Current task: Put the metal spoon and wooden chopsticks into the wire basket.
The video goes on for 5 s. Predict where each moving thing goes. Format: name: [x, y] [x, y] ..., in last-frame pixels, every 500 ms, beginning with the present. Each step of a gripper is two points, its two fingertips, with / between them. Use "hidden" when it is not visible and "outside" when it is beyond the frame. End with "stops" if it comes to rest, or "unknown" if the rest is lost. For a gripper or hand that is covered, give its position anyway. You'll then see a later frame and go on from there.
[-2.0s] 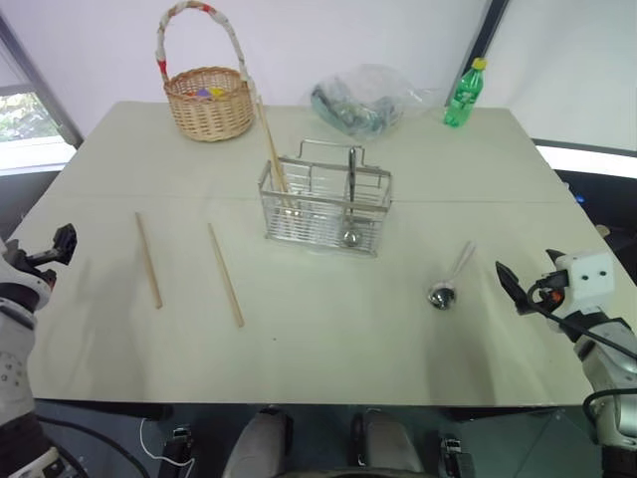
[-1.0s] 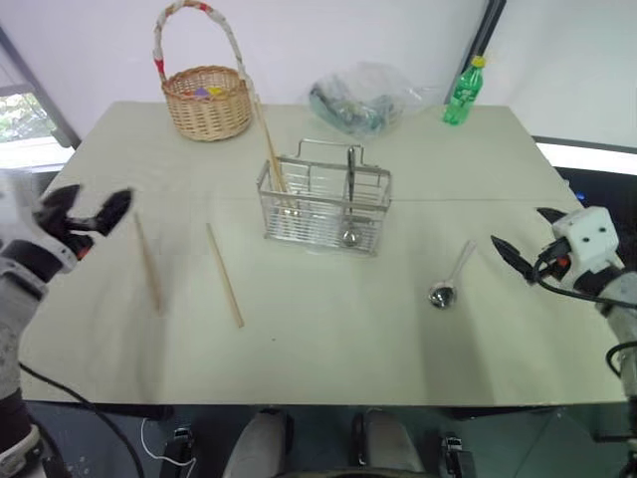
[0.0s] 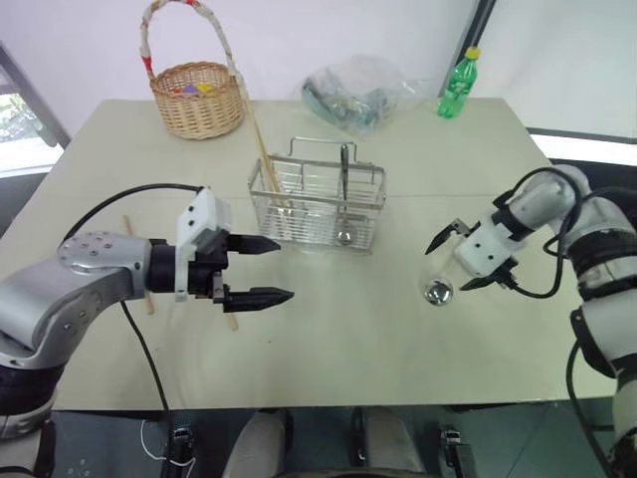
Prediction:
metal spoon: [448, 275] [443, 273] [437, 271] [427, 246] [396, 139] [369, 123] [354, 161] [338, 198] [351, 200] [351, 200] [358, 201]
wooden chopstick: [138, 264] [138, 264] [137, 263] [137, 263] [139, 263] [140, 263] [138, 263] [136, 263] [148, 258] [148, 258] [157, 254]
left gripper: [282, 247]/[295, 294] [287, 238]/[302, 284] [290, 230]/[306, 277] [287, 217]/[305, 264] [272, 193]/[290, 240] [234, 169]/[259, 206] [156, 138]/[194, 153] [78, 108]/[129, 100] [105, 206]/[143, 208] [127, 227]/[167, 227] [145, 230]/[158, 230]
right gripper: [460, 289]/[425, 254] [448, 289]/[422, 266] [437, 283]/[424, 272] [423, 253]/[417, 249] [388, 135]/[388, 129] [375, 120]/[378, 111] [393, 167]/[398, 149] [412, 213]/[419, 187] [392, 289]/[398, 259] stops

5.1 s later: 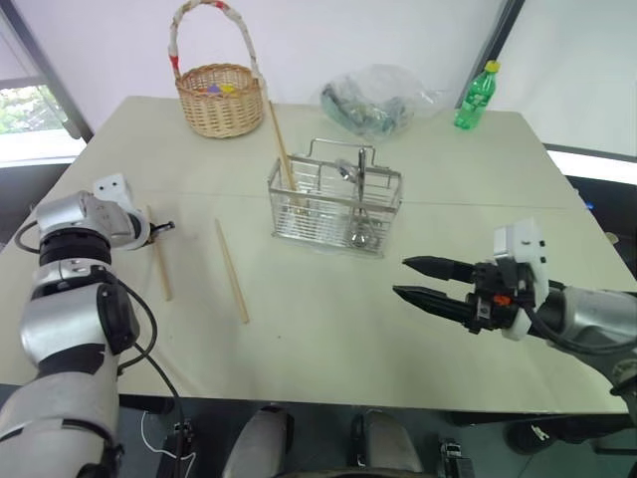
wooden chopstick: [159, 253] [129, 69] [263, 80] [283, 125] [294, 148] stops
wooden chopstick: [232, 271] [232, 271] [229, 272] [229, 272] [230, 271] [231, 271] [231, 271] [222, 251] [203, 152] [255, 90] [288, 132]
left gripper: [148, 231]/[156, 230] [94, 14]/[102, 12] [237, 2]/[245, 0] [257, 52]/[284, 50] [216, 100]/[259, 100] [168, 169]/[209, 171] [207, 224]/[236, 224] [207, 211]/[215, 210] [169, 100]/[177, 98] [212, 7]/[225, 6] [260, 39]/[302, 37]
right gripper: [392, 288]/[402, 261] [406, 273]/[416, 246] [409, 268]/[423, 243] [412, 265]/[426, 242] [405, 265]/[419, 242] [394, 270]/[406, 248] [391, 274]/[404, 252] [391, 274]/[404, 253] [395, 268]/[408, 246] [398, 267]/[412, 245] [405, 266]/[419, 245]

